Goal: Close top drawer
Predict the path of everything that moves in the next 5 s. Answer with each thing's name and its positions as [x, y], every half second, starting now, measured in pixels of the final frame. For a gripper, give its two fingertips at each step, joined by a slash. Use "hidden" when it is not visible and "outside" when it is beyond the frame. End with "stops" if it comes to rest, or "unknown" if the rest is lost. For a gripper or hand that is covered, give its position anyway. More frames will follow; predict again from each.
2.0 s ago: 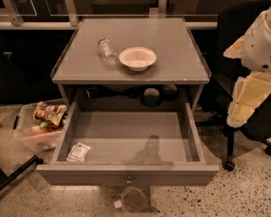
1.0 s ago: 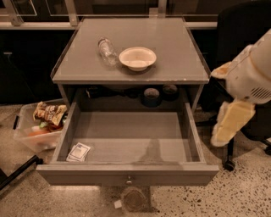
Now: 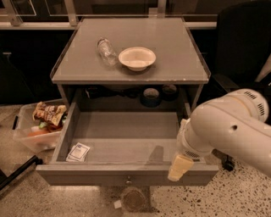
gray top drawer: [130, 137] [130, 137] [130, 137] [130, 137] [130, 137] [130, 135] [130, 129] [131, 119] [131, 117] stops
robot gripper: [172, 179]/[182, 121] [171, 177]/[186, 121] [168, 177]/[182, 121] [161, 177]/[172, 123] [157, 176]/[165, 124] [154, 171]/[160, 129] [151, 161]/[155, 140] [150, 141]/[150, 135] [148, 135]/[148, 132] [146, 133]/[146, 130] [145, 134]/[145, 131]

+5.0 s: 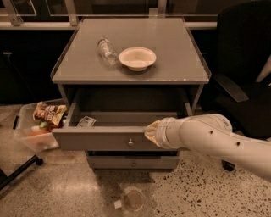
gray top drawer: [131, 115] [131, 115] [131, 115] [131, 115] [131, 114] [131, 111] [131, 103] stops
robot gripper: [145, 134]/[145, 131] [147, 138]/[147, 135] [148, 142]/[149, 139] [147, 143]/[148, 139] [145, 140]/[146, 136] [141, 142]/[146, 129] [136, 154]/[150, 110] [134, 150]/[146, 113] [134, 139]/[141, 120] [137, 130]/[141, 119] [139, 122]/[141, 118]

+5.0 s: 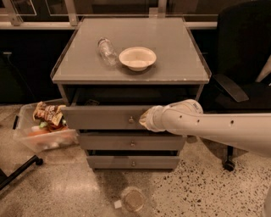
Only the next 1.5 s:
robot gripper: [139, 122]/[141, 118] [141, 120]/[142, 116] [138, 130]/[144, 113] [134, 140]/[146, 110]

